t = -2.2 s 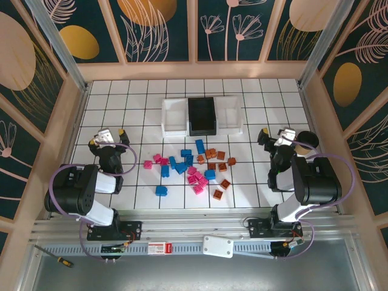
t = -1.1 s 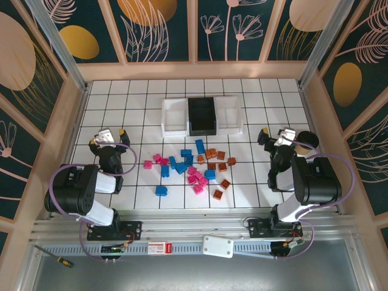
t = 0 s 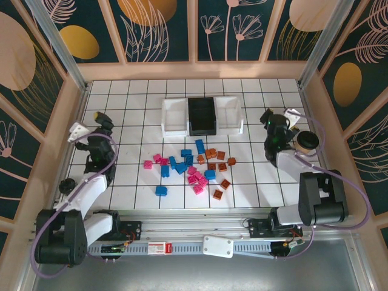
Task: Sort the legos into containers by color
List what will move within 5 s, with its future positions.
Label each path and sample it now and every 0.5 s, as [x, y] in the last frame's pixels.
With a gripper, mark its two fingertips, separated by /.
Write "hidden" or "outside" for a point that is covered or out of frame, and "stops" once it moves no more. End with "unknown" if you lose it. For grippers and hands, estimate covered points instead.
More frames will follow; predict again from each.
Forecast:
orange lego brick: [232, 161] [232, 161] hidden hidden hidden hidden [226, 121] [227, 116] stops
robot's left gripper: [81, 133]/[95, 115] [89, 142]/[97, 124] [112, 145]/[122, 130] [113, 146]/[123, 131] [116, 146]/[125, 131] [121, 143]/[131, 131] [128, 152]/[138, 143] [139, 162]/[151, 156] [140, 165]/[152, 162] [143, 163]/[151, 161] [150, 142]/[156, 140]
robot's right gripper: [273, 112]/[291, 125] [242, 134]/[258, 142] [228, 157]/[242, 159] [227, 161]/[238, 162] [229, 160]/[235, 160] [225, 119]/[231, 120] [222, 112]/[235, 115] [226, 122]/[239, 125] [228, 122]/[240, 126] [229, 121]/[241, 125] [232, 125]/[244, 130]

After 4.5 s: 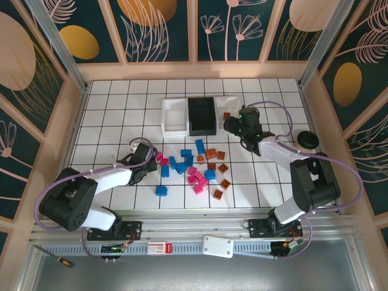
robot's left gripper: [143, 163]/[151, 161] [150, 143]/[156, 141] [171, 110]/[177, 108] [169, 109]/[182, 107] [159, 115]/[176, 110] [150, 142]/[168, 137] [149, 145]/[167, 140] [148, 144]/[166, 139] [148, 145]/[165, 140] [147, 150]/[165, 145] [151, 168]/[166, 164]
robot's right gripper: [229, 121]/[241, 125] [232, 125]/[244, 129] [228, 140]/[241, 143] [222, 150]/[235, 152] [212, 177]/[225, 175] [221, 179]/[234, 181] [221, 180]/[233, 183] [225, 179]/[231, 181] [226, 126]/[232, 128] [221, 110]/[233, 114] [220, 130]/[232, 133]

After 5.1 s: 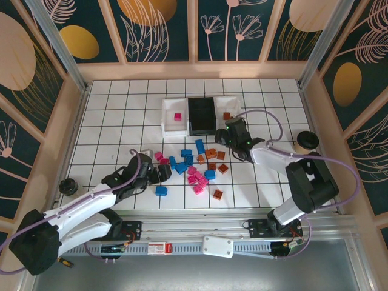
blue lego brick: [161, 191] hidden hidden hidden [201, 123] stops
orange lego brick: [222, 168] [222, 168] [222, 168] [222, 168] [222, 168] hidden hidden hidden hidden hidden [227, 122]
robot's left gripper: [153, 173]/[168, 169] [151, 188]/[167, 187] [160, 186]/[168, 186] [186, 131]/[195, 131] [195, 113]/[206, 113] [189, 108]/[209, 107] [167, 136]/[186, 133] [158, 143]/[177, 139] [153, 143]/[172, 139] [146, 152]/[166, 147] [138, 156]/[157, 149]
robot's right gripper: [220, 134]/[232, 138] [223, 136]/[236, 139] [226, 142]/[238, 146] [229, 144]/[241, 149] [227, 150]/[239, 154] [222, 159]/[234, 162] [220, 168]/[232, 170] [223, 167]/[234, 169] [226, 165]/[232, 166] [228, 118]/[234, 119] [223, 110]/[234, 113]

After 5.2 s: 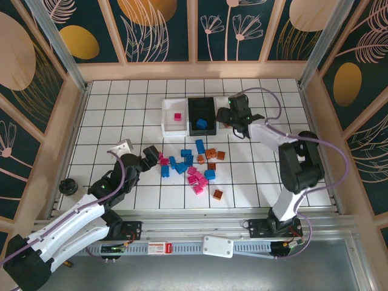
orange lego brick: [218, 195] [218, 195] [218, 195] hidden hidden hidden [224, 125] hidden hidden [224, 126] [224, 126]
robot's left gripper: [134, 156]/[152, 148] [132, 157]/[150, 149] [132, 158]/[151, 150] [133, 159]/[151, 150] [134, 159]/[153, 151] [136, 160]/[155, 152] [140, 160]/[160, 154] [148, 157]/[164, 152] [151, 156]/[161, 152] [153, 146]/[158, 145] [169, 107]/[174, 106]
robot's right gripper: [221, 114]/[234, 118] [215, 161]/[229, 161] [210, 191]/[224, 189] [215, 193]/[222, 192] [219, 154]/[226, 154] [227, 117]/[233, 119] [221, 117]/[233, 120] [217, 125]/[229, 127] [221, 124]/[233, 126] [222, 133]/[234, 135] [218, 148]/[230, 150]

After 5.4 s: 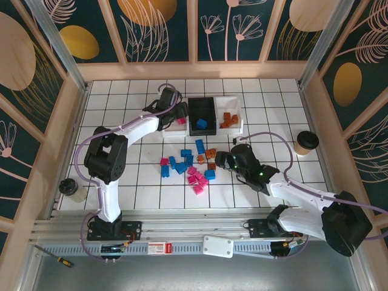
pink lego brick: [181, 121] hidden [173, 127] stops
blue lego brick: [210, 175] hidden hidden hidden hidden hidden [198, 115] hidden [206, 110] stops
robot's left gripper: [171, 111]/[183, 109] [165, 116]/[183, 112] [153, 142]/[171, 138] [152, 148]/[169, 143] [151, 149]/[169, 144] [150, 152]/[167, 147] [149, 155]/[166, 150] [150, 159]/[167, 154] [157, 169]/[170, 168] [161, 172]/[169, 172] [165, 151]/[171, 151]
robot's right gripper: [219, 155]/[231, 156] [212, 165]/[224, 166] [206, 176]/[219, 176] [205, 174]/[217, 174] [209, 174]/[216, 174] [208, 156]/[216, 156] [199, 116]/[206, 116] [196, 112]/[208, 114] [202, 127]/[214, 129] [204, 129]/[216, 131] [210, 135]/[222, 137]

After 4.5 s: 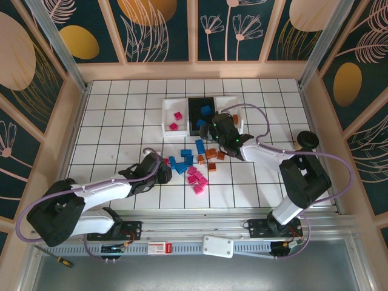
robot's left gripper: [161, 172]/[169, 172] [165, 150]/[171, 150] [175, 118]/[180, 117] [171, 114]/[182, 113] [167, 117]/[185, 113] [154, 135]/[172, 131] [167, 113]/[180, 112] [169, 117]/[181, 116] stops
robot's right gripper: [204, 129]/[216, 131] [210, 135]/[222, 137] [209, 145]/[221, 147] [210, 161]/[223, 161] [209, 165]/[222, 165] [207, 162]/[221, 162] [210, 156]/[223, 156] [220, 154]/[234, 156] [222, 156]/[235, 157] stops

